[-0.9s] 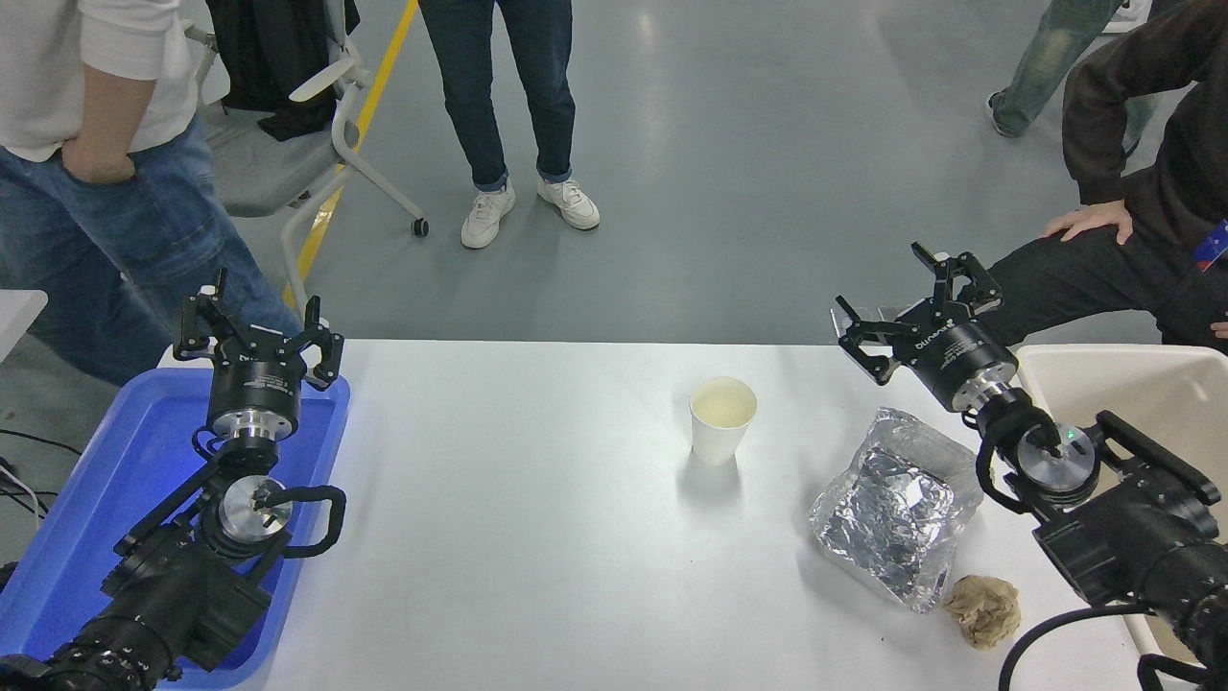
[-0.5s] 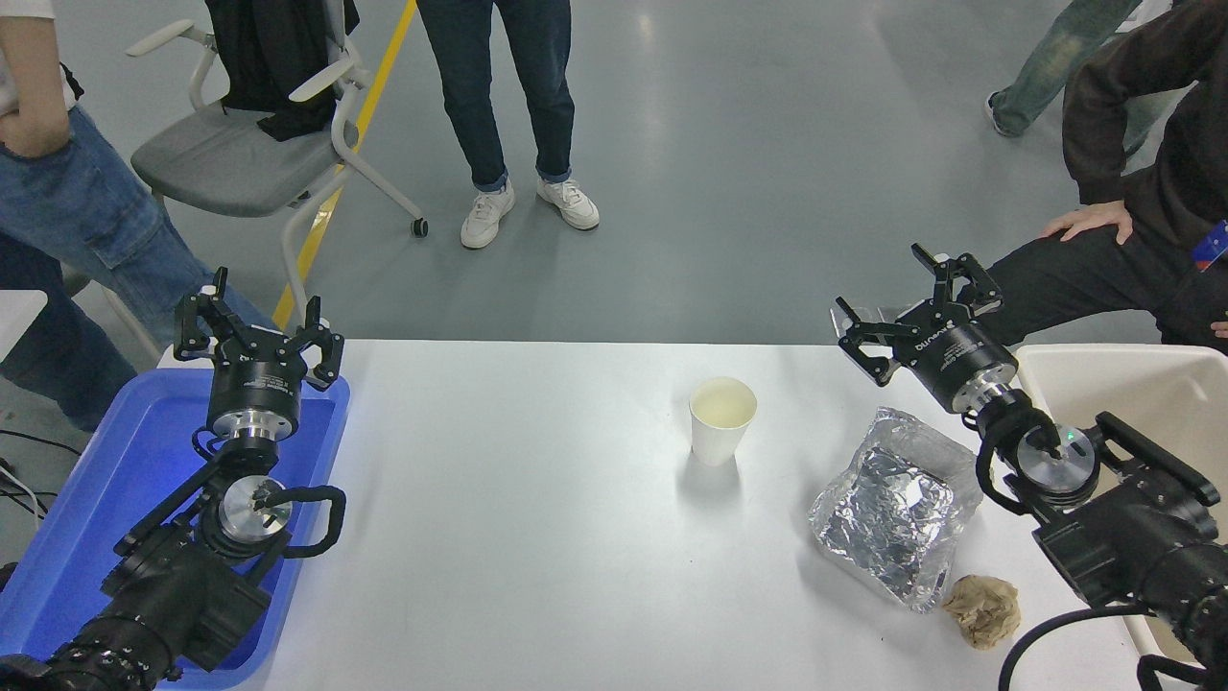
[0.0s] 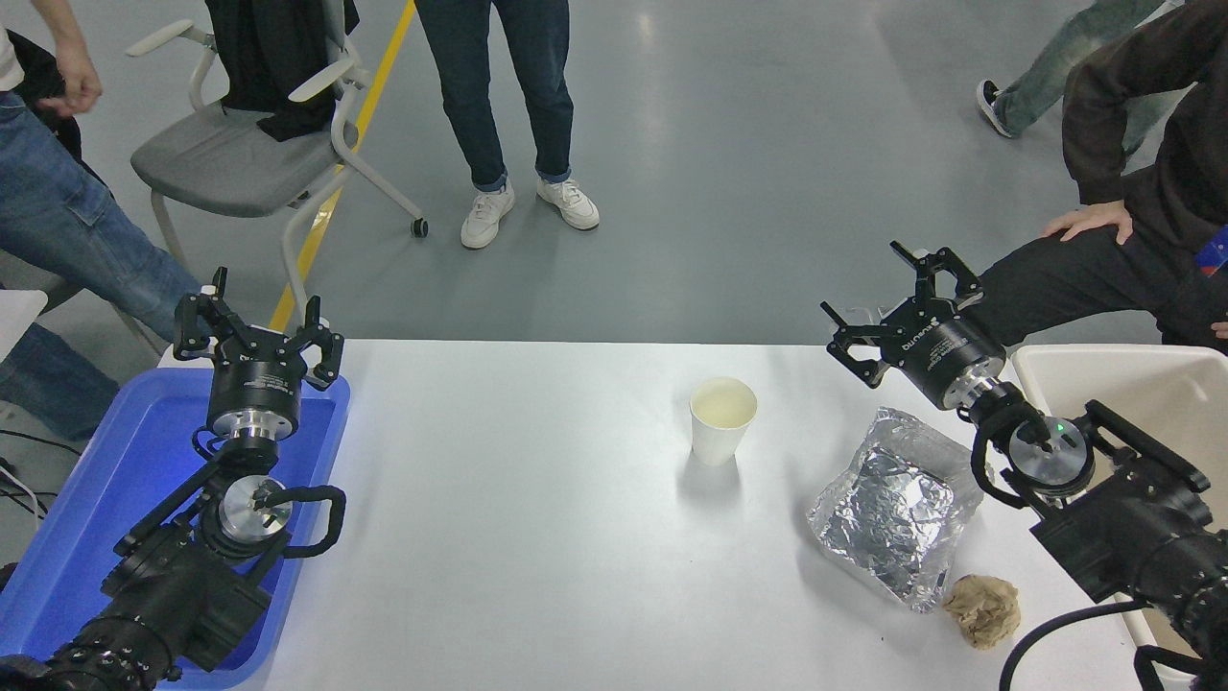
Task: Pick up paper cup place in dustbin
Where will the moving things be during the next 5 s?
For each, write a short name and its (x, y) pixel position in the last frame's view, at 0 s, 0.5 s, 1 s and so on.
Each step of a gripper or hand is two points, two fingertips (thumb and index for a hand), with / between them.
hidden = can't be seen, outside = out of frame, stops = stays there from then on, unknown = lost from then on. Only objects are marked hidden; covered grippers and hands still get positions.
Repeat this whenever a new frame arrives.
human hand on the left: (98, 96)/(83, 111) (52, 142)/(43, 164) (58, 136)/(48, 165) outside outside outside outside outside outside outside outside
robot's right gripper: (884, 246)/(822, 302) (864, 218)/(830, 295) (852, 274)/(898, 334) (898, 375)/(987, 385) (868, 423)/(975, 417) (811, 423)/(917, 406) (776, 364)/(866, 342) (781, 359)/(865, 342) (737, 359)/(812, 350) (726, 400)/(793, 397) (759, 410)/(759, 410)

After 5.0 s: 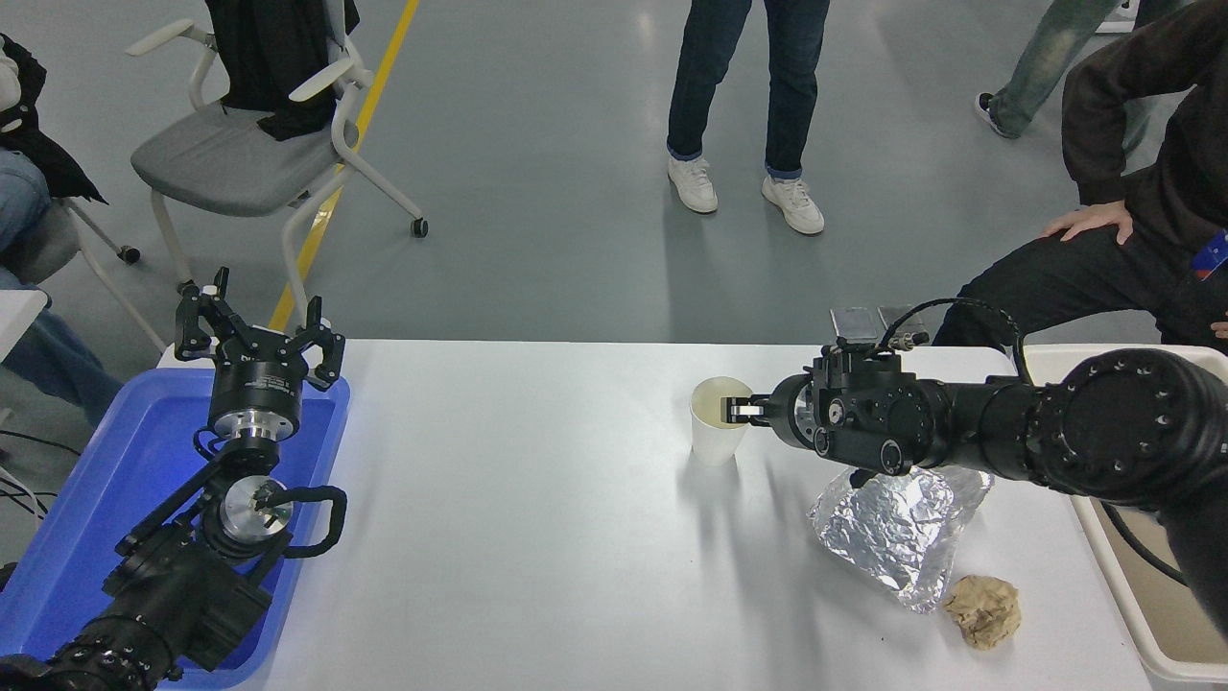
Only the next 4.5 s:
white paper cup: (721, 420) (710, 413) (766, 323) (850, 264) (1050, 257) hidden (1205, 453) hidden hidden hidden
robot's right gripper: (759, 410)/(759, 410) (741, 402)/(741, 402) (795, 311)/(795, 311) (876, 224)/(876, 224) (1118, 218)/(1118, 218) outside outside (1162, 466)/outside (1149, 463)/outside (1060, 363)/(1144, 388)

